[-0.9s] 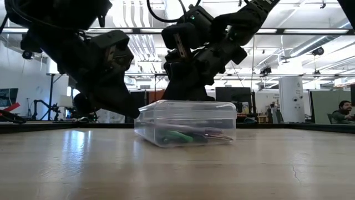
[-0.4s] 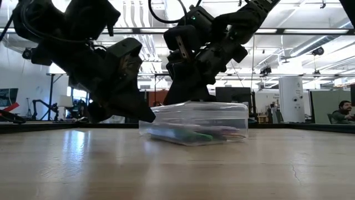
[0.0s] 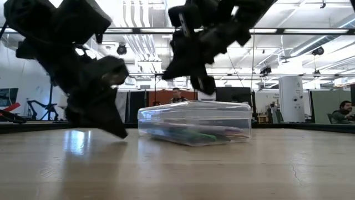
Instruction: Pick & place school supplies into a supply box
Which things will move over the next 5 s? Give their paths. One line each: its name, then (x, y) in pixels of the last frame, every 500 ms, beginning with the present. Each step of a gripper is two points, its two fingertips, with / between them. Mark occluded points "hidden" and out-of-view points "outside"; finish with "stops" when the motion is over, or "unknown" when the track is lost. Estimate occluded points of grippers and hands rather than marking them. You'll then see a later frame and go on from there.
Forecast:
robot's left gripper: (126, 133)/(126, 133) (139, 52)/(139, 52) outside outside (91, 13)/(91, 13) (91, 27)/(91, 27) (86, 18)/(86, 18) (90, 20)/(90, 20) (94, 38)/(94, 38) (91, 52)/(91, 52) (93, 53)/(93, 53)
robot's right gripper: (164, 81)/(164, 81) (181, 21)/(181, 21) outside outside (296, 15)/(296, 15) (307, 24)/(307, 24) (305, 20)/(305, 20) (288, 43)/(288, 43) (285, 42)/(285, 42) (292, 38)/(292, 38) (291, 39)/(291, 39)

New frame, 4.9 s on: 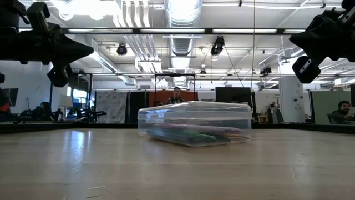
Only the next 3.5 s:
robot's left gripper: (93, 53)/(93, 53) (93, 56)/(93, 56) (95, 66)/(95, 66) (95, 79)/(95, 79) (93, 91)/(93, 91) (92, 98)/(92, 98) stops

